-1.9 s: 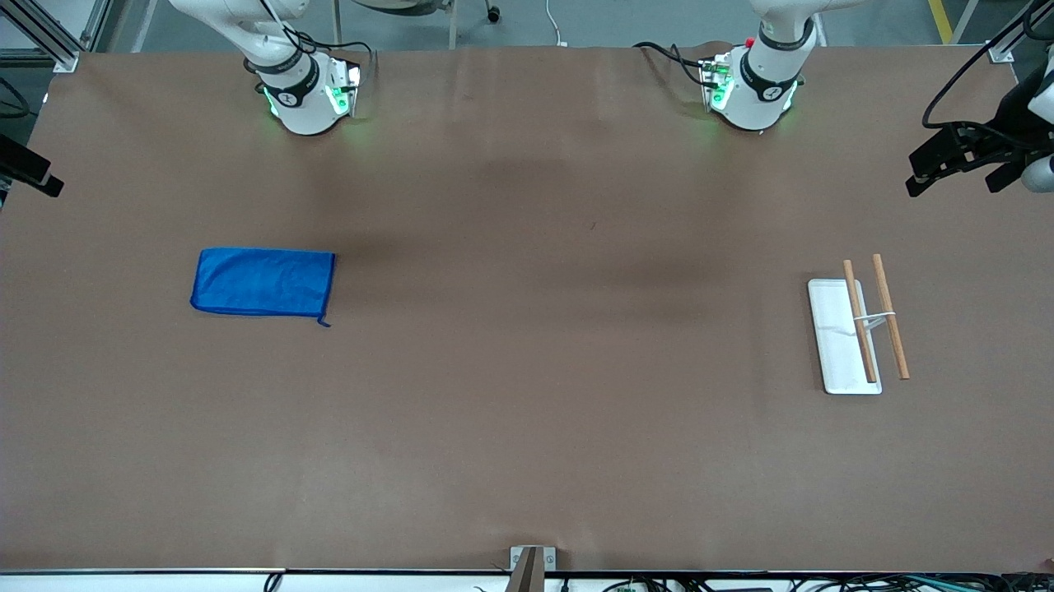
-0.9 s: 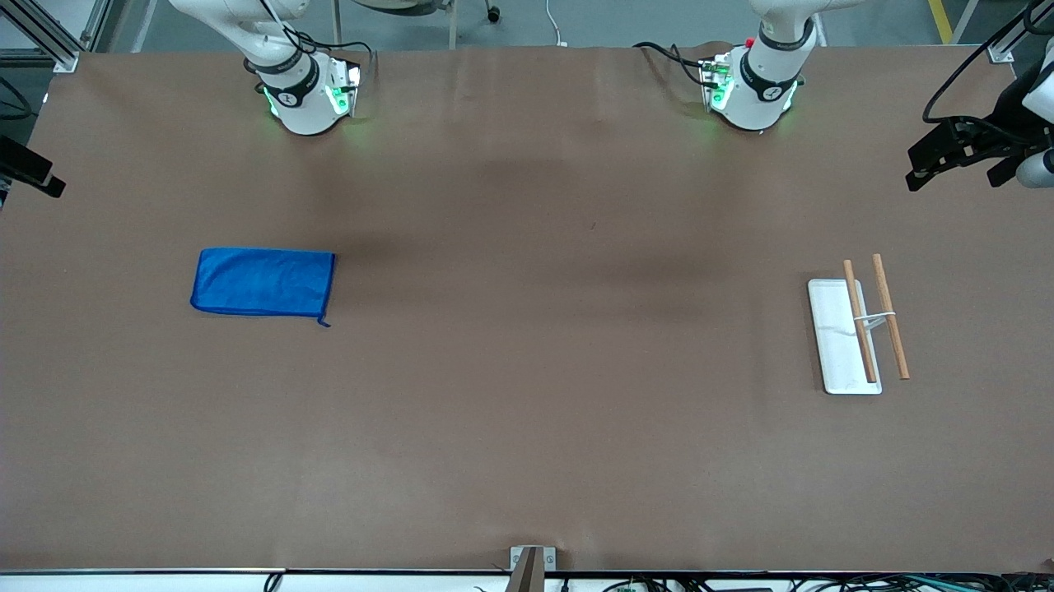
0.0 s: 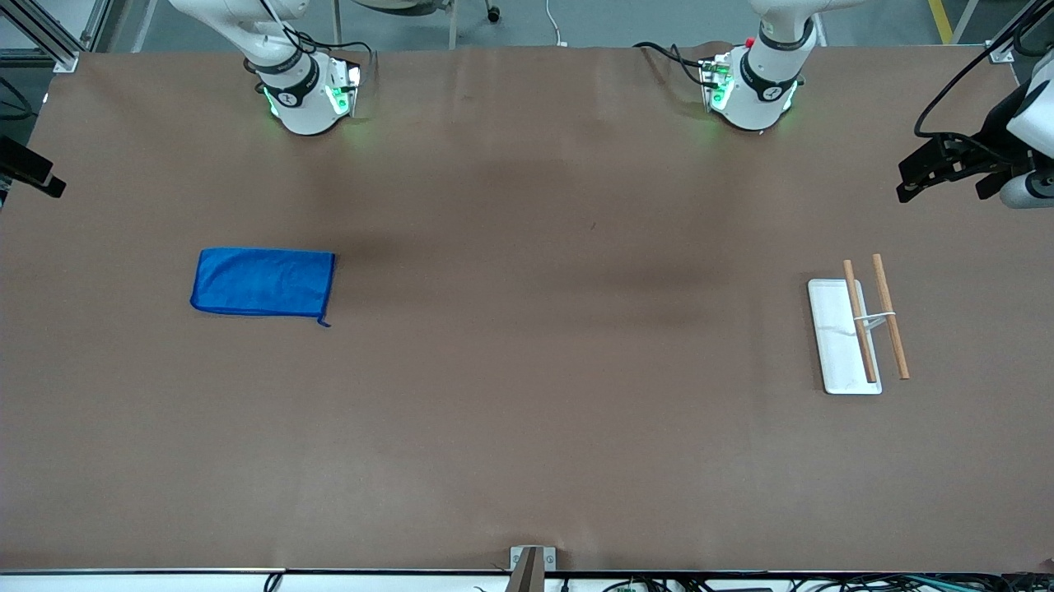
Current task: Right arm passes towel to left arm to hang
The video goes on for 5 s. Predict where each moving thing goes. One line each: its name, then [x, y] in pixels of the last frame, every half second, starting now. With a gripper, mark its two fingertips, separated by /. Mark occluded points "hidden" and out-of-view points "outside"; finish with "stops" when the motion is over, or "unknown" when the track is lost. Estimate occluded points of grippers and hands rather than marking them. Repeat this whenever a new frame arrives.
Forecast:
blue towel: [263, 283] [263, 283] [263, 283] [263, 283] [263, 283] [263, 283] [267, 284] [279, 282] [336, 283] [422, 290] [510, 282]
robot's left gripper: [902, 197]/[974, 194] [902, 198]/[975, 195] [902, 200]/[975, 197] [900, 205]/[972, 203] [885, 206]/[957, 205] [875, 205]/[947, 206] [873, 207]/[944, 208] [867, 215]/[937, 216] [803, 232]/[860, 241] [650, 253]/[693, 265] [608, 251]/[635, 259]
robot's right gripper: outside/[60, 190] outside/[59, 190] [27, 184]/[92, 191] [148, 260]/[198, 263] [216, 279]/[259, 280] [234, 284]/[270, 283] [247, 284]/[261, 284] [257, 276]/[258, 276] [263, 270]/[265, 270] [377, 283]/[378, 283] [500, 268]/[501, 267]

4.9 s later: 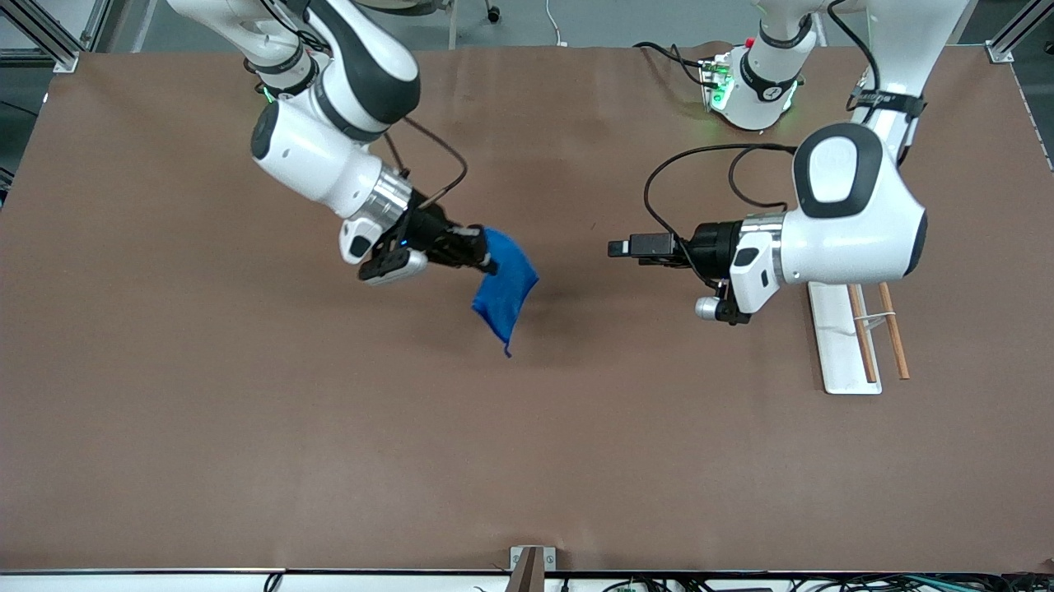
blue towel: [506, 285] [541, 261] [574, 240] [589, 227] [601, 216] [611, 213] [619, 214] [625, 217] [629, 221] stops
robot's left gripper: [610, 249]/[639, 257] [618, 258]/[621, 264] [634, 248]/[623, 249] [614, 243]/[602, 243] [610, 235]/[599, 235] [615, 233]/[603, 232] [624, 237]/[612, 236] [646, 244]/[632, 242] [659, 247]/[644, 245] [677, 249]/[663, 247] [668, 246]/[667, 246]
robot's right gripper: [490, 272]/[491, 272] [549, 238]/[550, 238] [564, 227]/[565, 227] [588, 212]/[589, 212] [601, 203]/[602, 202] [604, 200]/[605, 200] [610, 194]/[611, 193] stops

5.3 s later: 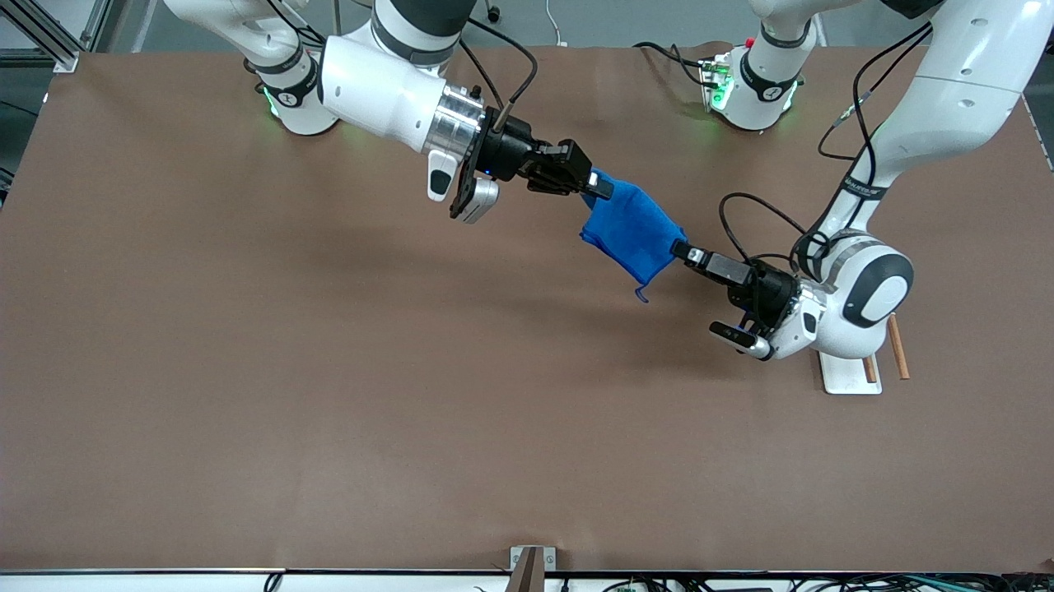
blue towel: [632, 229] [699, 257] [766, 284] [841, 311] [878, 317] [888, 317] [896, 318] [888, 320] [870, 322] stops
robot's left gripper: [672, 244]/[672, 244] [738, 251]/[737, 251] [834, 276]/[834, 276] [894, 298]/[894, 297] [942, 294]/[942, 294] [962, 291]/[963, 291] [981, 299]/[982, 299] [981, 303]/[985, 302] [974, 310]/[1005, 304] [997, 308]/[1051, 301] [1002, 265]/outside
robot's right gripper: [611, 194]/[612, 193] [577, 222]/[595, 215] [433, 306]/[469, 298] [250, 314]/[295, 314] [100, 245]/[159, 254] outside/[49, 186] outside/[43, 209] outside/[42, 210] stops

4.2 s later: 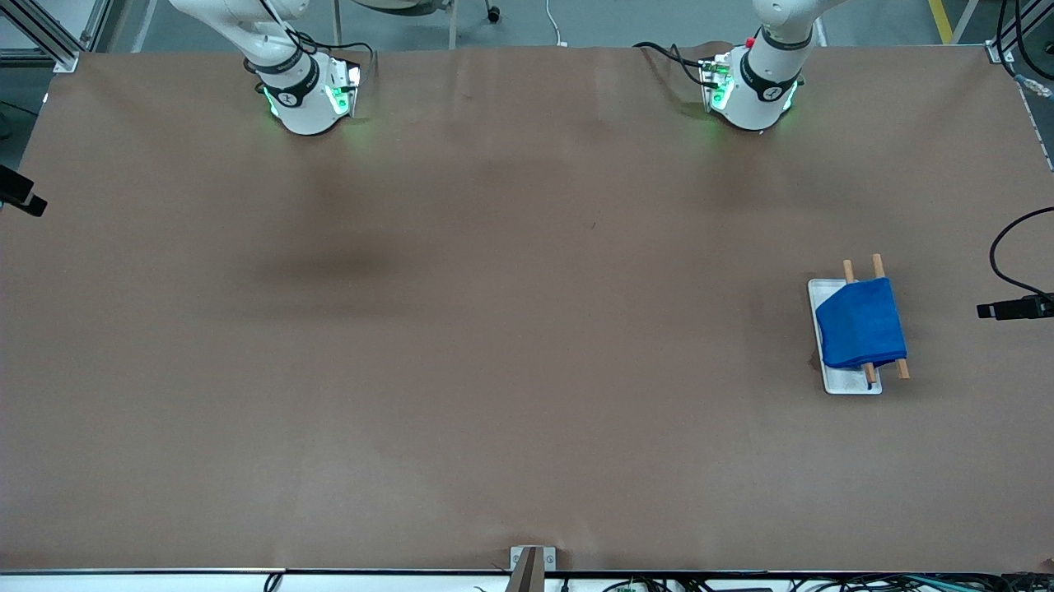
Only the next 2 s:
robot's left gripper: [982, 312]/[1027, 306] [1002, 288]/outside [992, 247]/outside [908, 203]/[984, 207] [884, 177]/[958, 181]

